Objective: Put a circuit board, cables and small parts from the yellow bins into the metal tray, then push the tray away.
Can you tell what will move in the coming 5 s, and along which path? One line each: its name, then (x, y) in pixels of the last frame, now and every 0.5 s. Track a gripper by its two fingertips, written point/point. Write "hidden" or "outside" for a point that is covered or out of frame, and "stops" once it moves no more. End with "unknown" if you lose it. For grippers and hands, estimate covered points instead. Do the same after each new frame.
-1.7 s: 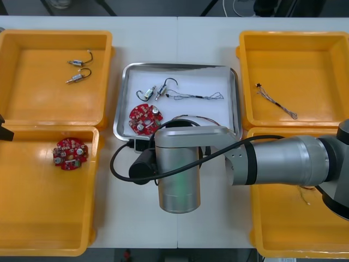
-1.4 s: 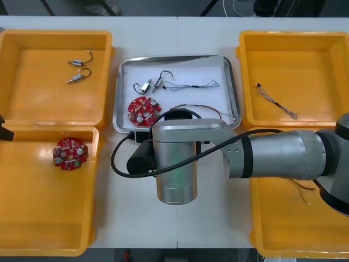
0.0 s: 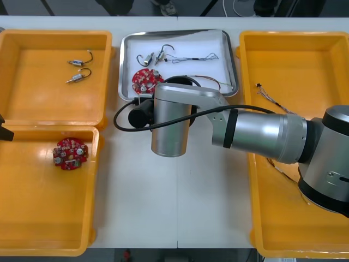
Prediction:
red circuit board: (148, 82) (150, 73) stops
small metal part with wire: (147, 60) (151, 51) stops
small metal part with wire: (162, 54) (166, 47) stops
robot's right gripper: (181, 98)/(181, 95) (182, 91)/(182, 88) (182, 95)/(182, 83) (175, 102)/(179, 85) (187, 127)/(194, 109) (196, 125)/(213, 114) (255, 126)/(274, 122) (302, 140)/(323, 141) (314, 158)/(336, 160) (319, 161)/(341, 164) (325, 165)/(347, 167)

